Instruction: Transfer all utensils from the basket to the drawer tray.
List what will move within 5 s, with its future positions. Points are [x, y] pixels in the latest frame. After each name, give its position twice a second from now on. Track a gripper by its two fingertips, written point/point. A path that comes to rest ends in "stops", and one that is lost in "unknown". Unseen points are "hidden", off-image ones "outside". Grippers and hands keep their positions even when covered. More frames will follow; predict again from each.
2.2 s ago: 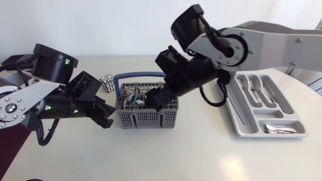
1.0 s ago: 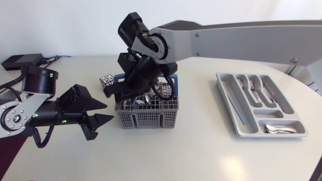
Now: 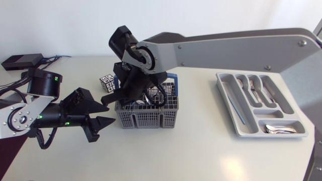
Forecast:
small metal spoon: [128, 106] [127, 97] [129, 72] [224, 83] [282, 111] [289, 120] [285, 124] [281, 129] stops
robot's left gripper: [109, 109]/[116, 121] [111, 109]/[117, 121] [114, 111]/[120, 123] [115, 106]/[122, 118] [115, 104]/[122, 117] [116, 104]/[123, 117] [121, 101]/[128, 115] [134, 87]/[142, 100] [137, 94]/[142, 102] [139, 96]/[139, 97] [135, 87]/[136, 87]
robot's right gripper: [122, 106]/[123, 106] [114, 95]/[114, 95] [129, 61]/[129, 61] [234, 71]/[234, 71] [290, 111]/[290, 111] [289, 121]/[289, 121] [276, 124]/[292, 117] [267, 115]/[288, 105] [264, 116]/[285, 104] stops

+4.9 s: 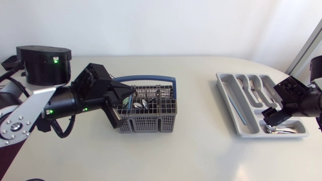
blue straw: [130, 103] [132, 86] [138, 80] [150, 89] [163, 98] [194, 98] [226, 98] [249, 99] [244, 104] [239, 109] [239, 110]
robot's left gripper: [135, 89]/[136, 90] [131, 59]/[131, 60] [146, 62]/[147, 62] [162, 71]/[162, 71] [163, 66]/[164, 66] [161, 52]/[161, 52] [135, 28]/[136, 28] [131, 62]/[142, 75] [132, 84]/[138, 104] [133, 96]/[134, 115] [140, 101]/[138, 113]
robot's right gripper: [262, 115]/[283, 103] [260, 112]/[281, 99] [223, 110]/[240, 93] [175, 113]/[187, 96] [160, 106]/[164, 101] [159, 106]/[159, 106] [207, 103]/[207, 103] [247, 105]/[248, 105] [240, 113]/[244, 113] [235, 110]/[248, 108] [234, 106]/[249, 103]

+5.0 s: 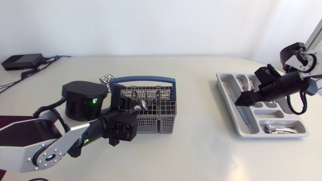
small metal spoon: [140, 110] [140, 110] [140, 107] [135, 100] [126, 91] [138, 84] [163, 88] [178, 97] [180, 95] [185, 102] [219, 113]
robot's left gripper: [140, 101]/[138, 113] [138, 103]/[137, 107] [138, 100]/[138, 101] [134, 97]/[134, 98] [127, 88]/[127, 89] [127, 72]/[127, 72] [153, 77]/[153, 78] [162, 86]/[163, 86] [162, 85]/[162, 85] [166, 61]/[167, 61] [148, 44]/[148, 44]
robot's right gripper: [234, 106]/[249, 103] [235, 106]/[250, 103] [235, 109]/[250, 105] [234, 110]/[249, 107] [233, 109]/[249, 105] [222, 110]/[236, 97] [196, 117]/[211, 92] [172, 107]/[183, 88] [173, 94]/[175, 91] [175, 102]/[175, 102] [222, 112]/[222, 112]

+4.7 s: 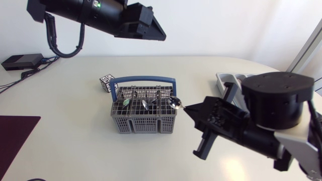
small metal spoon: [190, 110] [239, 116] [272, 122] [281, 126] stops
small metal spoon: [151, 103] [151, 103] [151, 103] [151, 103] hidden hidden hidden hidden hidden hidden [154, 87]
robot's left gripper: [159, 37]/[160, 37] [142, 53]/[142, 53] [132, 69]/[151, 83] [135, 76]/[151, 98] [141, 80]/[155, 105] [144, 87]/[157, 111] [151, 88]/[160, 105] [154, 96]/[157, 102] [154, 96]/[154, 96] [148, 87]/[149, 87] [150, 72]/[150, 72]
robot's right gripper: [185, 110]/[185, 109] [238, 116]/[238, 116] [267, 122]/[267, 122] [279, 128]/[279, 128] [276, 129]/[276, 120] [267, 127]/[269, 113] [259, 127]/[262, 112] [258, 127]/[261, 112] [256, 127]/[259, 112] [252, 124]/[256, 108] [238, 115]/[243, 98]

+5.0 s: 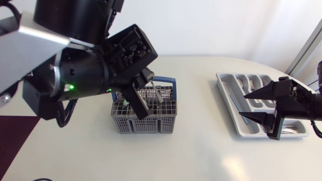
small metal spoon: [154, 87] [169, 100] [176, 102] [173, 100] [177, 102] [233, 115] [274, 121] [282, 124] [282, 126] stops
robot's left gripper: [150, 72]/[150, 72] [160, 83]/[160, 83] [164, 83]/[165, 83] [164, 82]/[164, 82] [152, 52]/[172, 55] [125, 39]/[145, 47] [125, 54]/[142, 70] [131, 73]/[139, 98] [139, 80]/[140, 107] [141, 80]/[137, 105] [149, 92]/[139, 111]
robot's right gripper: [238, 115]/[243, 98] [196, 112]/[204, 95] [170, 103]/[177, 93] [168, 98]/[169, 96] [168, 105]/[168, 105] [228, 117]/[228, 117] [270, 119]/[270, 119] [277, 129]/[276, 126] [279, 132]/[277, 122] [265, 135]/[263, 121] [253, 135]/[251, 119]

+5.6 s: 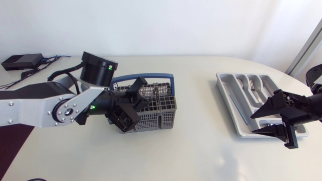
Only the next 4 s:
small metal spoon: [148, 106] hidden hidden [152, 106] [152, 98] [165, 92] [188, 92] [195, 100] [196, 103]
robot's left gripper: [155, 96]/[143, 110] [154, 93]/[140, 108] [161, 94]/[144, 107] [161, 95]/[141, 107] [159, 81]/[138, 94] [165, 53]/[142, 80] [180, 70]/[180, 98] [175, 82]/[189, 97] [176, 88]/[192, 100]
robot's right gripper: [251, 134]/[250, 119] [250, 134]/[248, 119] [249, 137]/[247, 122] [249, 138]/[247, 122] [248, 141]/[246, 125] [246, 133]/[246, 116] [223, 117]/[230, 101] [199, 113]/[207, 98] [189, 105]/[192, 98]

